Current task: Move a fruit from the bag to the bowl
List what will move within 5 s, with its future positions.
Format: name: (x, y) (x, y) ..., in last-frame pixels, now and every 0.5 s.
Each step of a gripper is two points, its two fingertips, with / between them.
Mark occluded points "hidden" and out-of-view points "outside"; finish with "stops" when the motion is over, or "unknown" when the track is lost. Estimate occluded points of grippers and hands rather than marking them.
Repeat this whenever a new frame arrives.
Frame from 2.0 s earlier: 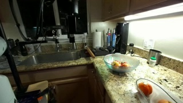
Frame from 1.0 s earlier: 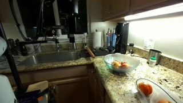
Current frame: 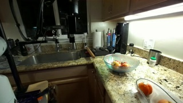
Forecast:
gripper: (73, 42)/(70, 38) (78, 40)/(75, 37) (93, 39)/(87, 38) (109, 51)/(102, 47) (115, 58)/(108, 53) (114, 60)/(108, 54) (122, 66)/(115, 59) (138, 78)/(128, 68) (151, 86)/(139, 73) (148, 87)/(138, 74) (154, 92)/(144, 78)

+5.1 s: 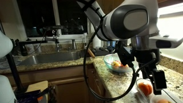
red-orange fruit: (145, 89) (145, 89) (145, 89) (144, 88) (143, 87) stops
gripper: (157, 93)/(146, 79) (159, 97)/(148, 83) (156, 96)/(146, 82) (153, 95)/(144, 82) (152, 95)/(144, 82) (148, 89)/(141, 77) (148, 89)/(142, 76) (149, 90)/(142, 77) (149, 92)/(143, 79) (149, 91)/(143, 78) (146, 95)/(140, 82)

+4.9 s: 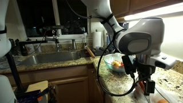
red-orange fruit: (142, 87) (143, 87) (145, 86) (146, 87) (146, 88) (146, 88) (147, 88) (147, 88) (148, 86) (149, 85) (150, 84)
gripper: (146, 94)/(140, 82) (147, 94)/(141, 81) (148, 93)/(142, 80) (149, 94)/(143, 81) (149, 94)/(143, 81) (147, 96)/(142, 83) (147, 96)/(143, 86) (148, 97)/(143, 86) (150, 93)/(146, 83) (151, 92)/(147, 82) (154, 90)/(149, 80)

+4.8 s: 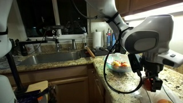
red-orange fruit: (150, 84) (151, 84) (153, 91) (154, 95) (154, 98) (151, 100) (151, 102) (150, 102) (149, 102) stops
white mesh bag: (157, 93) (158, 93) (159, 96) (160, 98) stops
gripper: (153, 91)/(148, 81) (156, 91)/(150, 80) (159, 99)/(153, 87) outside/(153, 91) outside/(154, 94) outside/(152, 96) outside/(152, 95) outside/(152, 95) outside/(150, 95) outside/(151, 91) outside/(149, 90)

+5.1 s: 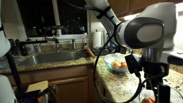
red-orange fruit: (148, 102) (148, 102) (148, 102) (148, 102) (148, 102) (149, 102) (150, 102) (153, 100) (152, 89) (146, 78) (138, 67)
gripper: outside/(149, 90) outside/(148, 91) outside/(148, 92) outside/(148, 95) outside/(149, 99) outside/(150, 101) outside/(151, 101) outside/(154, 96) (161, 95)/(154, 84) (152, 79)/(147, 71) (143, 70)/(137, 63)

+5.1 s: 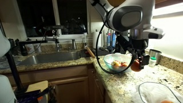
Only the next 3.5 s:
red-orange fruit: (137, 66) (129, 61) (124, 57) (122, 53) (123, 54) (123, 56) (123, 57) (122, 59)
gripper: (141, 69)/(136, 62) (134, 63)/(128, 57) (129, 58)/(123, 53) (126, 55)/(121, 50) (127, 56)/(122, 52) (127, 57)/(122, 53) (127, 59)/(122, 54) (130, 59)/(123, 53)

